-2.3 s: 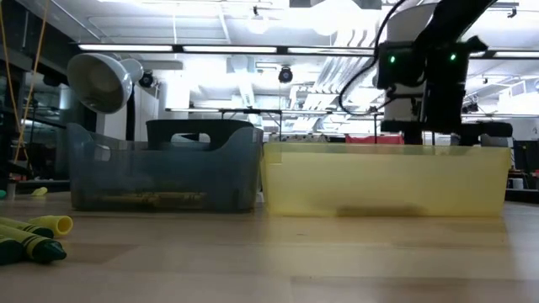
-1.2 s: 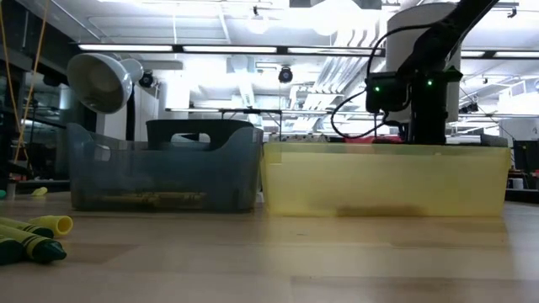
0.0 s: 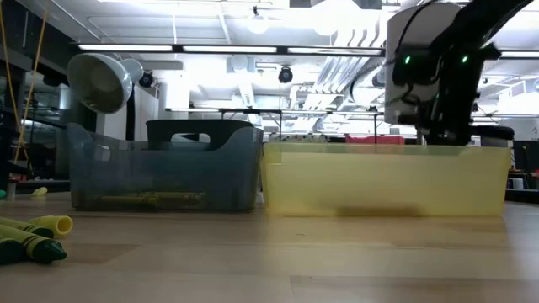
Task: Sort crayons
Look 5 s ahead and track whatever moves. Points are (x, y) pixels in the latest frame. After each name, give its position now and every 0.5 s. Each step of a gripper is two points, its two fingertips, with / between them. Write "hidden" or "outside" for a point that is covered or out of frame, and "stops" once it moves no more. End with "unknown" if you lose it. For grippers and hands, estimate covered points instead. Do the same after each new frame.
robot's right gripper: (436, 175)/(436, 175) (357, 74)/(357, 74) (335, 7)/(335, 7) (350, 66)/(350, 66) (357, 175)/(357, 175) (363, 201)/(363, 201) (367, 206)/(366, 205) (360, 152)/(349, 154) (410, 100)/(404, 111) (400, 89)/(399, 104) (400, 89)/(398, 103)

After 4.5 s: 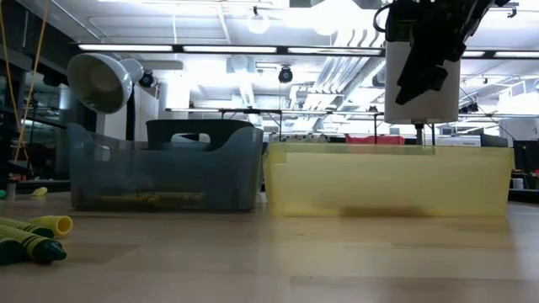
grey translucent bin: (165, 168) (165, 168) (165, 168) (165, 168) (163, 168) (154, 168) (152, 168) (151, 168) (148, 168) stops
yellow translucent bin: (389, 179) (389, 179) (389, 179) (389, 179) (387, 179) (376, 179) stops
robot's left gripper: outside outside outside outside outside outside (180, 42)/(180, 41) (177, 110)/(177, 110) (151, 132)/(151, 132) (165, 106)/(165, 106) (214, 7)/(214, 7)
robot's right gripper: (400, 89)/(399, 104) (400, 89)/(398, 103) (419, 118)/(422, 121) (469, 171)/(469, 171) (449, 172)/(449, 172) (448, 160)/(448, 160) (437, 128)/(437, 128) (430, 129)/(430, 129) (429, 128)/(429, 128) (437, 114)/(437, 114) (439, 11)/(439, 12)

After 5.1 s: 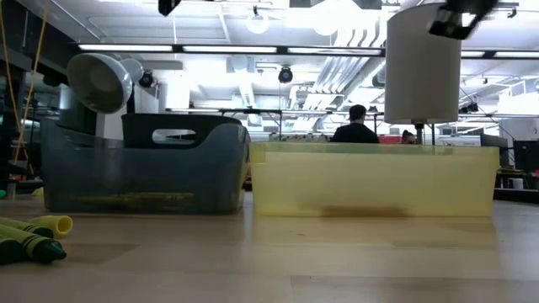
yellow crayon: hidden hidden hidden hidden hidden hidden hidden hidden (305, 66) (245, 85) (179, 122)
robot's left gripper: (211, 1)/(211, 1) outside outside outside outside outside outside outside outside outside outside
robot's right gripper: (490, 10)/(485, 16) outside outside outside outside outside outside outside (363, 82)/(363, 82) (210, 50)/(210, 50) (194, 132)/(194, 132)

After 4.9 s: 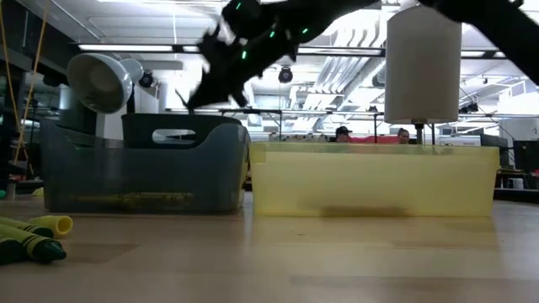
yellow crayon: (185, 103) (158, 185) (157, 197) stops
robot's right gripper: (187, 106)/(187, 106) (198, 173)/(198, 173) (188, 168)/(195, 170) (199, 119)/(204, 126) (287, 97)/(287, 108) (404, 76)/(396, 94) outside/(511, 35) outside outside outside outside

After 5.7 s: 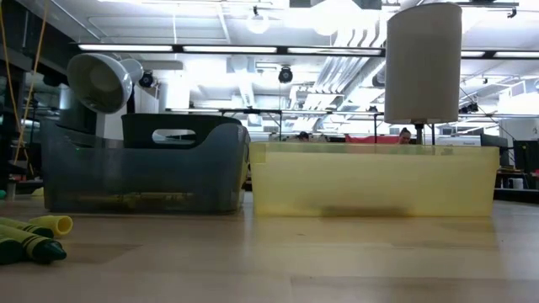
green crayon: hidden hidden hidden hidden (418, 18) (344, 6) hidden hidden (4, 252) stops
green crayon: (29, 243) (29, 243) (29, 243) (29, 243) (29, 243) (29, 243) (29, 243) (32, 242) (41, 241) stops
robot's right gripper: outside outside outside outside (340, 1)/(340, 1) outside outside outside outside outside outside/(20, 97)

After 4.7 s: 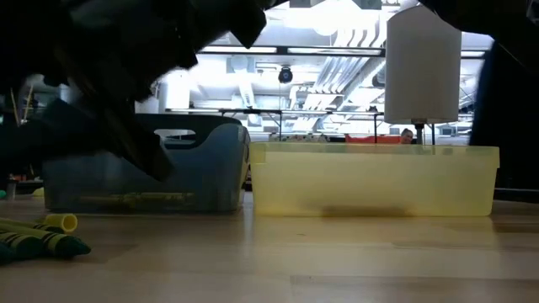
robot's right gripper: outside (130, 44)/(149, 70) (222, 90)/(222, 91) (485, 41)/(485, 42) outside outside outside outside outside outside outside

